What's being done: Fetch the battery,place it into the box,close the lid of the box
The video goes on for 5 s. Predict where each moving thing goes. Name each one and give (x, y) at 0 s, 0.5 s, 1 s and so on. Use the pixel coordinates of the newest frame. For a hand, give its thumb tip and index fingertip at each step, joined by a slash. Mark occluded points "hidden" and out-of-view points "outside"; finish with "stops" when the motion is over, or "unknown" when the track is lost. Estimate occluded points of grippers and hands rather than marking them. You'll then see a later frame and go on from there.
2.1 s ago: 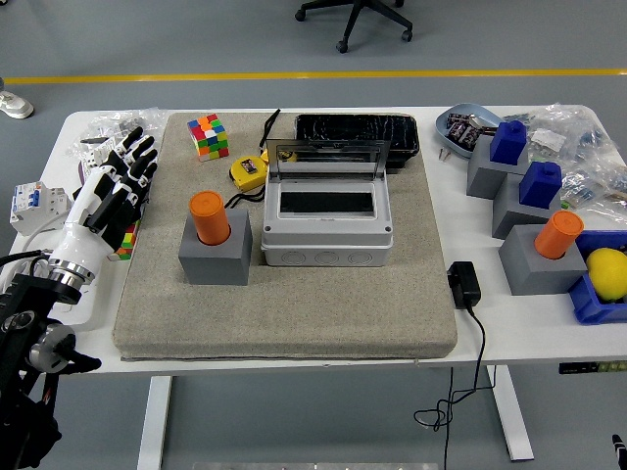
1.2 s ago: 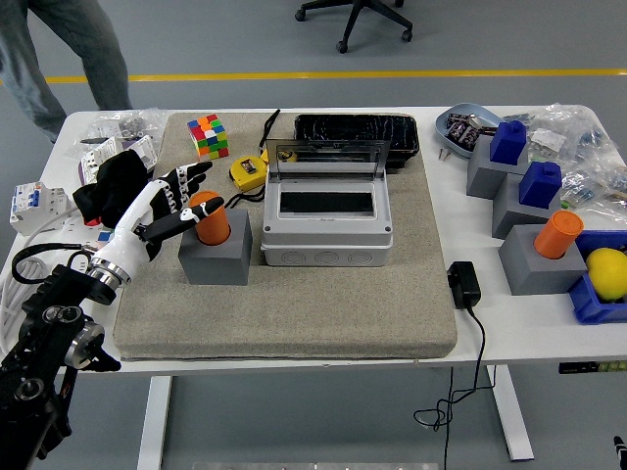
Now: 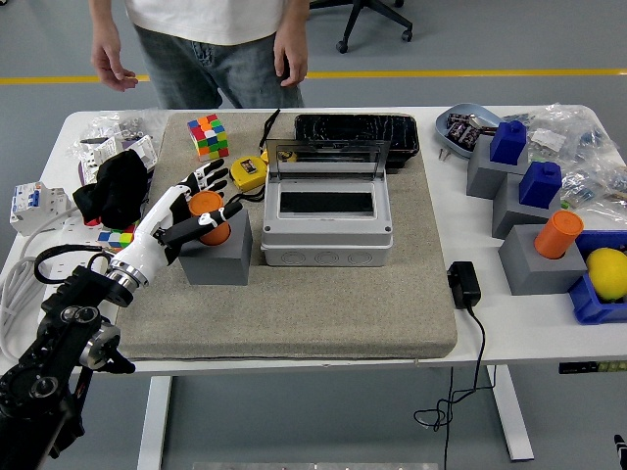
orange cylindrical battery: (210, 217) (210, 217) (210, 217) (210, 217) (210, 217) (210, 217) (210, 217) (210, 219) (202, 216) (194, 211) (193, 188)
left robot hand: (241, 206)/(222, 161) (244, 215)/(223, 165) (246, 219)/(226, 168) (244, 214)/(226, 172) (247, 211)/(229, 168) (252, 211)/(233, 177) (255, 212)/(236, 192) (258, 212)/(229, 204) (248, 200)/(219, 199) (238, 179)/(209, 182) (246, 164)/(213, 164)
human hand on the left: (123, 77)/(136, 81) (221, 34)/(220, 38) (233, 40)/(246, 43) (240, 48)/(248, 54) (234, 56)/(247, 61) outside outside outside outside outside outside
human hand on the right: (279, 74)/(283, 84) (318, 87)/(320, 94) (306, 109)/(307, 124) (313, 136)/(315, 164) stops

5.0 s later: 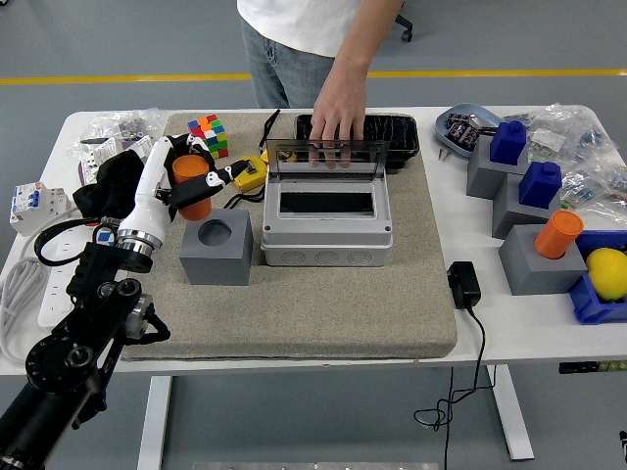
orange cylindrical battery: (193, 188) (288, 162) (340, 190) (324, 204) (310, 202) (300, 195) (302, 185) (313, 200) (305, 199) (298, 200) (313, 191)
left robot hand: (246, 164)/(213, 164) (353, 190)/(320, 163) (409, 221)/(369, 204) (389, 233)/(352, 216) (368, 233)/(337, 214) (344, 232)/(326, 202) (346, 221)/(327, 196) (367, 237)/(340, 212) (368, 228)/(332, 209) (362, 225)/(326, 205) (384, 212)/(347, 195)
right robot hand: (622, 433)/(623, 468) (625, 428)/(621, 467) (625, 425)/(619, 465) (625, 425)/(619, 465) (625, 425)/(619, 465) (625, 424)/(619, 464) (625, 422)/(618, 463) (624, 421)/(617, 460) stops

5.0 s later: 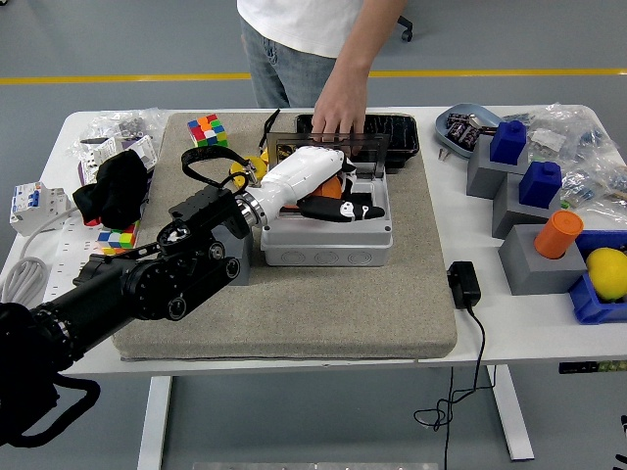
orange cylindrical battery: (313, 191) (318, 193) (315, 194) (313, 208) hidden hidden hidden (354, 211) stops
left robot hand: (384, 212)/(347, 195) (390, 204)/(353, 193) (386, 204)/(350, 194) (385, 212)/(351, 201) (390, 212)/(371, 192) (409, 213)/(392, 196) outside outside (343, 66)/(324, 40) (348, 127)/(328, 91) (359, 177)/(340, 135)

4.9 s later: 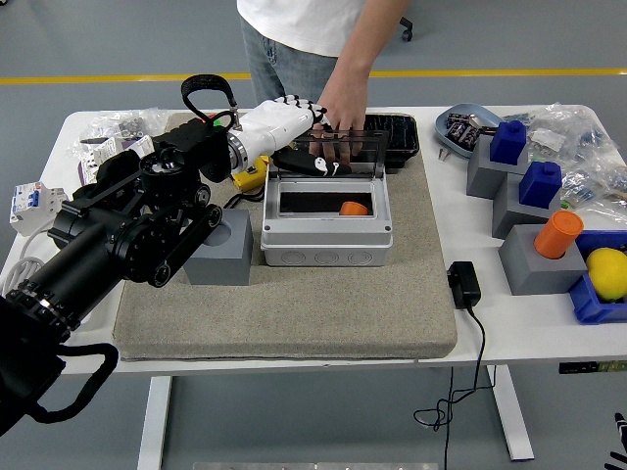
transparent box lid: (327, 155) (333, 164) (331, 183) (330, 195) stops
left robot hand: (350, 169)/(330, 128) (398, 208)/(380, 164) (416, 241)/(404, 201) (425, 260)/(412, 228) (438, 254)/(426, 223) (400, 171)/(387, 107) (215, 84)/(163, 25) (38, 76)/(10, 52) (53, 98)/(60, 90) (71, 122)/(93, 123) (74, 132)/(91, 133)
right robot hand: (618, 415)/(610, 454) (618, 416)/(611, 456) (619, 419)/(611, 458) (620, 417)/(612, 457) (620, 417)/(612, 456) (618, 421)/(611, 461) (621, 424)/(616, 464) (625, 429)/(622, 467) outside outside outside
human hand on the right: (315, 134)/(315, 164) (318, 135)/(319, 164) (316, 130)/(318, 165) (317, 129)/(319, 166) (318, 131)/(319, 166) (284, 104)/(288, 130) outside outside outside outside outside

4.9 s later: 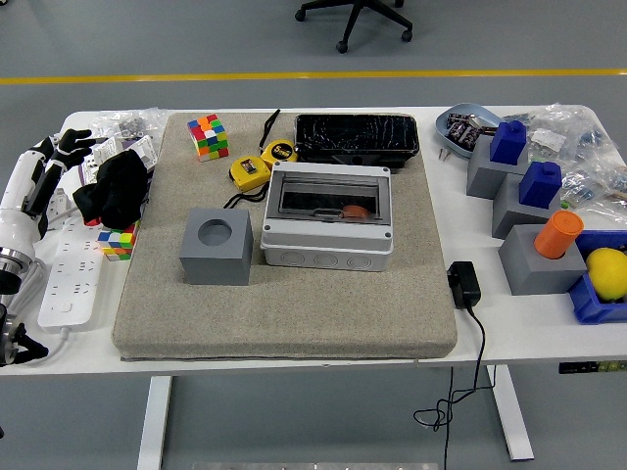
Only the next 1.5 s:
left robot hand: (72, 131)/(91, 132) (82, 137)/(92, 136) (95, 142)/(102, 139) (102, 145)/(107, 140)

